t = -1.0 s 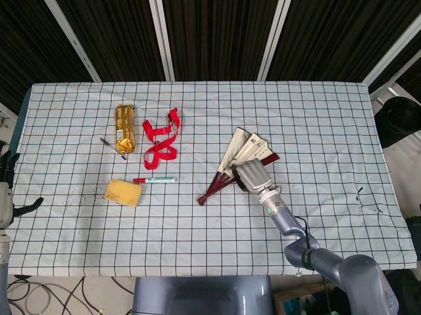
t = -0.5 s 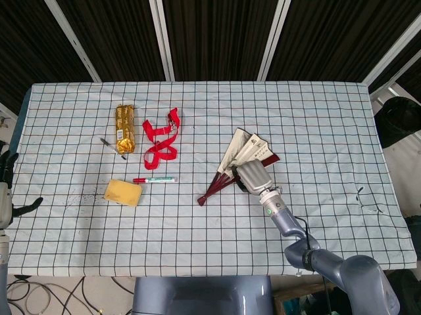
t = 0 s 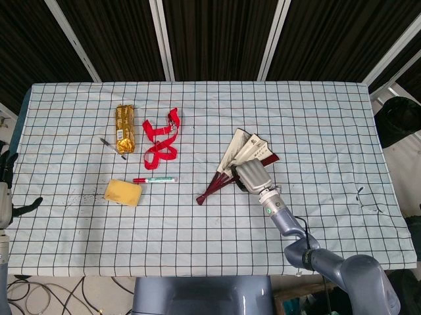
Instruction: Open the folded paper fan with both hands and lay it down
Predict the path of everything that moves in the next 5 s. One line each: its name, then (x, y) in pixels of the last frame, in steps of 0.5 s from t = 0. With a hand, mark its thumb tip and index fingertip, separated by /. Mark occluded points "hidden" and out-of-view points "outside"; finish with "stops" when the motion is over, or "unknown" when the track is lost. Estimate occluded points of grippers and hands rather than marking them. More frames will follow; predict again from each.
paper folding fan: (238, 159) (230, 154) (225, 136) (210, 127) (197, 124) (190, 126) (187, 127) (189, 128) (199, 127) (210, 128) (221, 133)
left robot hand: (42, 198)/(18, 154) (48, 198)/(26, 153) (80, 180)/(70, 136) (125, 156)/(122, 123) (153, 142)/(153, 117) (171, 137)/(169, 117) (171, 136)/(170, 123) (158, 134)/(159, 127) (143, 132)/(143, 125) (147, 132)/(149, 125) (153, 136)/(155, 130)
right robot hand: (237, 180)/(234, 173) (226, 167)/(224, 160) (222, 137)/(220, 131) (211, 127)/(209, 121) (200, 125)/(198, 118) (195, 125)/(193, 119) (197, 126)/(195, 120) (214, 129)/(213, 123) (247, 131)/(245, 125) (262, 136)/(261, 130) (271, 146)/(270, 140)

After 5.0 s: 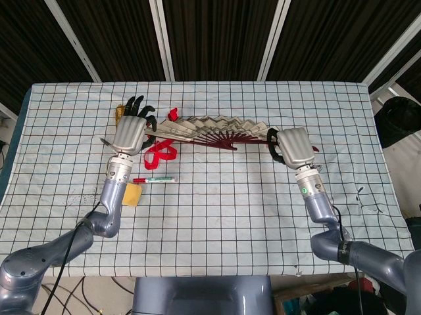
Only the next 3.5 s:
paper folding fan: (221, 133) (223, 137) (226, 141) (219, 149) (217, 152) (216, 157) stops
left robot hand: (153, 136)/(155, 130) (155, 146)/(156, 139) (157, 154)/(158, 146) (156, 160)/(158, 150) (155, 170)/(157, 157) (146, 178)/(151, 145) (107, 187)/(106, 149) (57, 204)/(44, 157)
right robot hand: (271, 146)/(270, 140) (273, 156)/(272, 150) (275, 165)/(274, 159) (279, 182)/(275, 148) (284, 197)/(280, 157) (290, 204)/(287, 162) (311, 211)/(312, 166) (348, 224)/(360, 176)

